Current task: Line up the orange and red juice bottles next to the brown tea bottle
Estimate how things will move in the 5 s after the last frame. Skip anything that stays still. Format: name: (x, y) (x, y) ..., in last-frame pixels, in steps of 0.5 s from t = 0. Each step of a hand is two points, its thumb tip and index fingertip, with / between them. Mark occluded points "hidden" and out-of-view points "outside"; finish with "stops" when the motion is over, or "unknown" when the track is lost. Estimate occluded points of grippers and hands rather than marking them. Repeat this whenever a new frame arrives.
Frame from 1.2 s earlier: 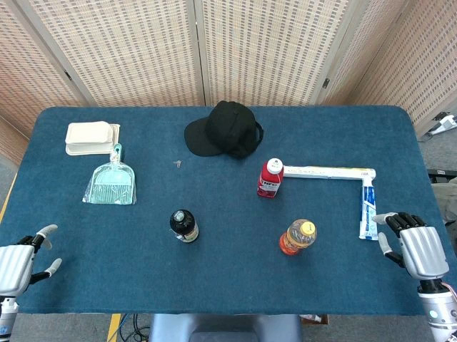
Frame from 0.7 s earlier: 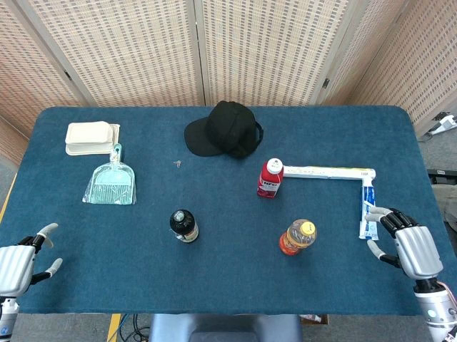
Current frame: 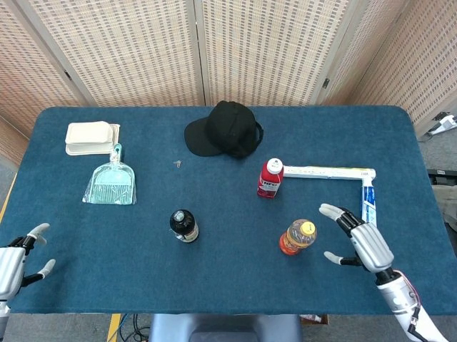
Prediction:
orange juice bottle with yellow cap: (298, 237) (298, 237) (295, 237) (285, 236) (266, 229) (244, 224) (230, 226) stops
left robot hand: (54, 261)/(49, 225) (52, 260)/(46, 224) (50, 260)/(43, 223) (49, 260)/(41, 222) (46, 259)/(38, 222) (41, 258)/(32, 221) (35, 256)/(24, 220) (31, 257)/(21, 221) (36, 258)/(26, 222) (42, 259)/(34, 224) (44, 259)/(36, 224)
right robot hand: (325, 253)/(320, 209) (305, 253)/(298, 209) (291, 251)/(284, 211) (279, 249)/(273, 221) (260, 241)/(252, 214) (239, 236)/(231, 210) (226, 237)/(217, 212) (225, 241)/(213, 209) (241, 243)/(226, 196) (283, 234)/(277, 186) (304, 211)/(309, 164)

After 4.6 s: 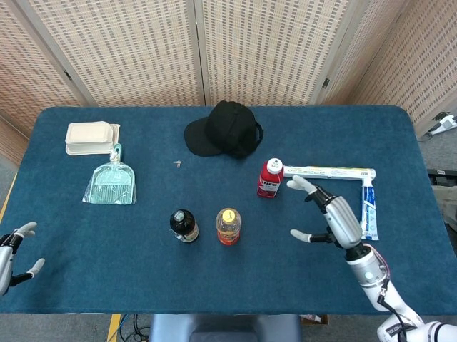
red juice bottle with white cap: (271, 178) (271, 178) (271, 178) (271, 178) (271, 180) (271, 182) (278, 197) (282, 215) (280, 226) (276, 232) (276, 232)
left robot hand: (44, 259)/(36, 224) (44, 259)/(36, 224) (42, 259)/(34, 223) (39, 258)/(30, 222) (37, 257)/(27, 222) (36, 257)/(26, 222) (38, 258)/(29, 222) (41, 259)/(33, 223) stops
right robot hand: (291, 232)/(288, 183) (307, 206)/(315, 159) (298, 193)/(308, 148) (277, 192)/(285, 148) (267, 192)/(273, 155) (264, 192)/(268, 165) (273, 208)/(274, 181) (278, 226)/(277, 199) (276, 238)/(274, 210) (273, 244)/(269, 212) (280, 247)/(275, 197)

